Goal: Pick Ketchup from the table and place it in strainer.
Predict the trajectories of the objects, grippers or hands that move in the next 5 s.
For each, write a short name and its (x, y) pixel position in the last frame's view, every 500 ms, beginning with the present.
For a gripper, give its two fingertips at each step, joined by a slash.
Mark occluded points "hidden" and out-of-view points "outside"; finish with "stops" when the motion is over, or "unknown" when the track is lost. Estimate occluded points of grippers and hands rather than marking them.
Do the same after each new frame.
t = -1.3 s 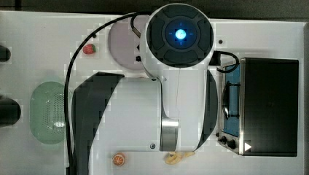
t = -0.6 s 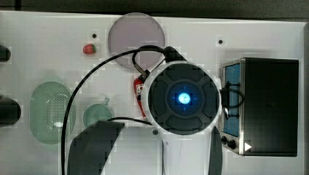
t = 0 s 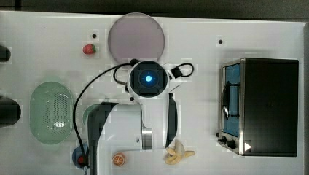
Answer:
red ketchup bottle: hidden hidden hidden (144, 96) (144, 95) (146, 93) (125, 91) (88, 102) (59, 107) (57, 111) hidden
gripper: (162, 98)/(137, 91) (157, 95)/(135, 98) (155, 97)/(135, 101) (153, 102)/(137, 105) (154, 100)/(141, 102) (157, 99)/(142, 102) (139, 94)/(122, 97) (93, 109)/(77, 111) (63, 114)/(47, 114) (59, 118)/(42, 116) (63, 116)/(40, 113)

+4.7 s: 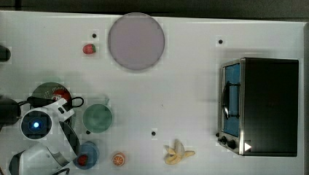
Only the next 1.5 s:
gripper: (63, 119)/(42, 117) (65, 111)/(41, 108) (107, 92)/(83, 80) (167, 106)/(146, 82)

